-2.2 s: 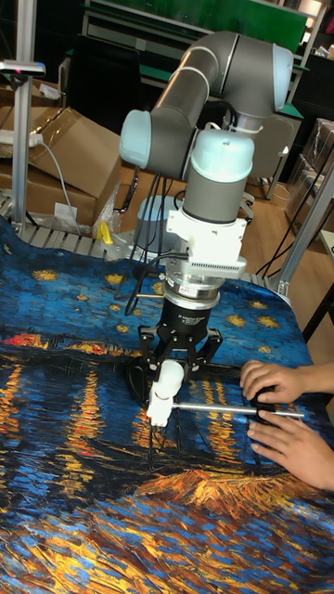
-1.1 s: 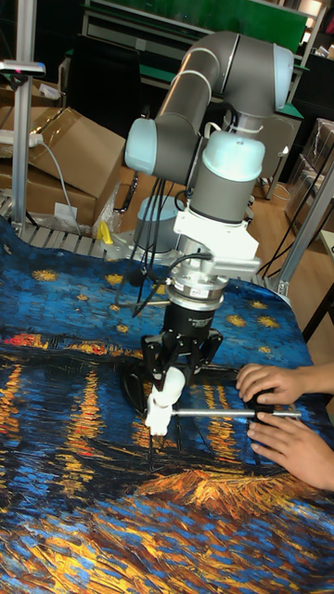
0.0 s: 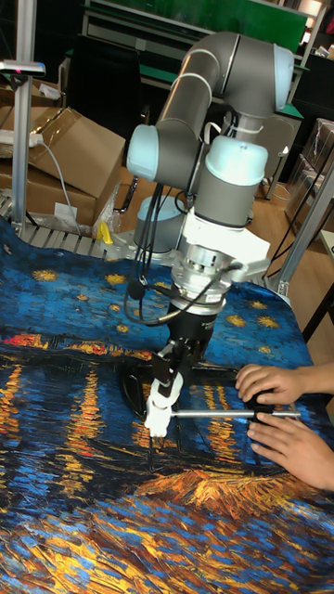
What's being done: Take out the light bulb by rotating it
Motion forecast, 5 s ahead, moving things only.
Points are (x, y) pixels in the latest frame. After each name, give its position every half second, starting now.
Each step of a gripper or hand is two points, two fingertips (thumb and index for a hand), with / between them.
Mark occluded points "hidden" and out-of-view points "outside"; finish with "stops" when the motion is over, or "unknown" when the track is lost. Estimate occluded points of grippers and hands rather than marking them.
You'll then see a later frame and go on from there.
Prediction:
white light bulb: (167, 391) (163, 391) (158, 392) (160, 391) (163, 390) (165, 389) (166, 388) stops
black two-finger gripper: (164, 396)/(177, 380) (165, 400)/(174, 381) (166, 403)/(170, 383) (163, 396)/(176, 380) (159, 388)/(184, 378) (156, 383)/(189, 376) (154, 384)/(187, 378) (153, 385)/(185, 381) stops

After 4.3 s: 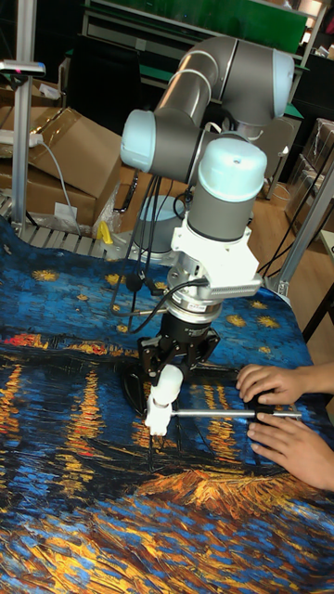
white light bulb: (168, 387) (168, 387) (168, 387) (167, 389) (166, 390) (165, 391) (167, 394) (168, 397) (170, 401) (172, 406) (173, 411)
white bulb socket: (159, 414) (159, 414) (159, 414) (158, 416) (157, 417) (157, 419) (159, 422) (161, 425) (163, 430) (166, 437) (169, 443)
black C-clamp: (206, 393) (206, 393) (206, 393) (205, 394) (204, 394) (203, 395) (203, 396) (203, 397) (203, 400) (202, 403) (202, 406)
black two-finger gripper: (153, 386)/(184, 382) (153, 386)/(184, 382) (153, 386)/(184, 383) (154, 388)/(182, 382) (155, 390)/(180, 381) (156, 393)/(178, 381) (158, 395)/(177, 382) (160, 398)/(175, 384) (163, 403)/(175, 386) (167, 409)/(177, 390) (171, 415)/(178, 394)

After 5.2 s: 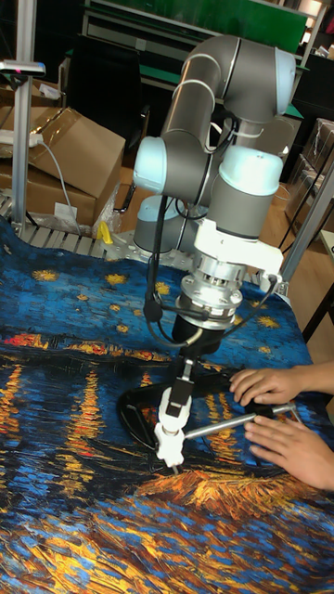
white light bulb: (174, 412) (176, 411) (178, 409) (177, 404) (175, 398) (173, 392) stops
white bulb socket: (170, 444) (170, 440) (170, 436) (168, 430) (165, 424) (163, 418) stops
black C-clamp: (201, 407) (204, 404) (206, 402) (208, 400) (210, 398) (212, 397) stops
black two-finger gripper: (172, 416)/(178, 395) (165, 415)/(173, 392) (158, 413)/(169, 390) (156, 405)/(174, 388) (157, 396)/(181, 387) (158, 387)/(188, 385) (158, 386)/(189, 386) (158, 388)/(188, 387) stops
hand on the left: (254, 400)/(242, 405) (258, 402)/(245, 406) (262, 404)/(248, 406) (266, 406)/(249, 406) (270, 408)/(251, 407) (274, 410)/(252, 407) stops

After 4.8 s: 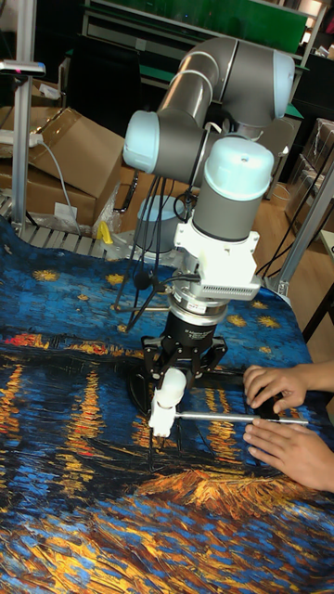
white light bulb: (171, 390) (171, 390) (171, 390) (171, 390) (171, 390) (172, 391) (171, 391) (169, 390) (162, 387) (156, 384) (149, 381)
black two-finger gripper: (158, 389)/(188, 388) (158, 390)/(188, 389) (157, 392)/(187, 390) (158, 393)/(187, 391) (160, 395)/(185, 388) (162, 396)/(184, 386) (164, 396)/(182, 384) (164, 396)/(178, 382) (157, 391)/(171, 378) (150, 387)/(164, 373) (142, 382)/(157, 369)

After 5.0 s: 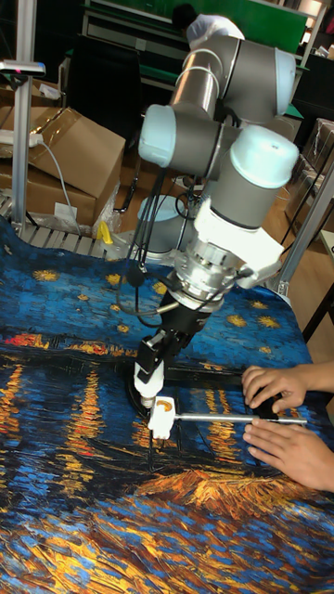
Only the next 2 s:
white light bulb: (149, 381) (114, 394) (94, 406) (101, 426) (106, 442)
white bulb socket: (162, 418) (165, 415) (168, 413) stops
black C-clamp: (211, 397) (215, 395) (217, 394) stops
black two-finger gripper: (142, 382)/(157, 369) (138, 380)/(148, 372) (136, 379)/(143, 374) (140, 374)/(146, 372) (143, 370)/(148, 371)
hand on the left: (273, 410)/(251, 407) (271, 408)/(255, 408) (270, 407)/(257, 408) (268, 406)/(257, 408) (267, 405)/(257, 407)
hand on the right: (288, 425)/(253, 421) (290, 425)/(256, 421) (291, 424)/(258, 422) (290, 424)/(263, 423) (289, 423)/(266, 425)

